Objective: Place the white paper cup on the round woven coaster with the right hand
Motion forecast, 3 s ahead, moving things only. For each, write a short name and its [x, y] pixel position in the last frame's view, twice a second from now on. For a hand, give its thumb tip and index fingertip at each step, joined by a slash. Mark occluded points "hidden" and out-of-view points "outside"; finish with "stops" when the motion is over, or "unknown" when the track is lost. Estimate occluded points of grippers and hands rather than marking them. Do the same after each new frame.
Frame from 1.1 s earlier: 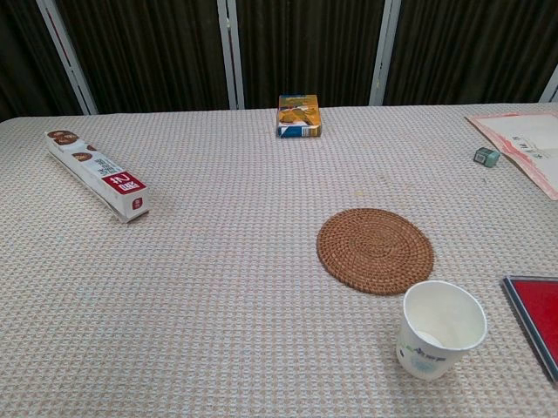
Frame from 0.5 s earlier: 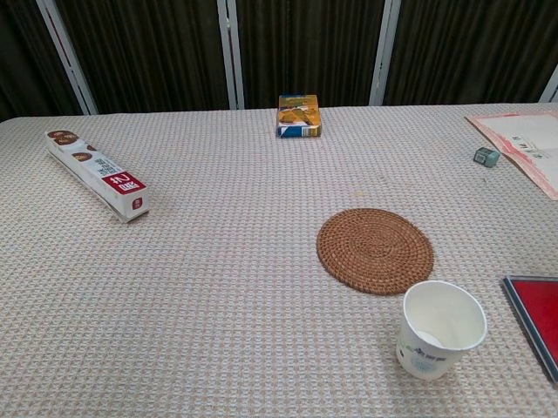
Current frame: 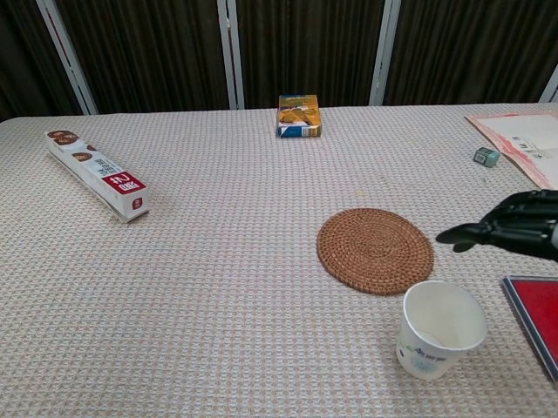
white paper cup: [440, 329] [444, 331] [441, 297] [422, 233] [408, 209] [405, 204] [405, 204]
right robot hand: [556, 344]/[437, 238] [495, 367]/[386, 279] [454, 321]/[377, 259] [431, 254]/[369, 195] [414, 226]/[370, 174] [421, 227]/[362, 143] [513, 186]/[444, 64]

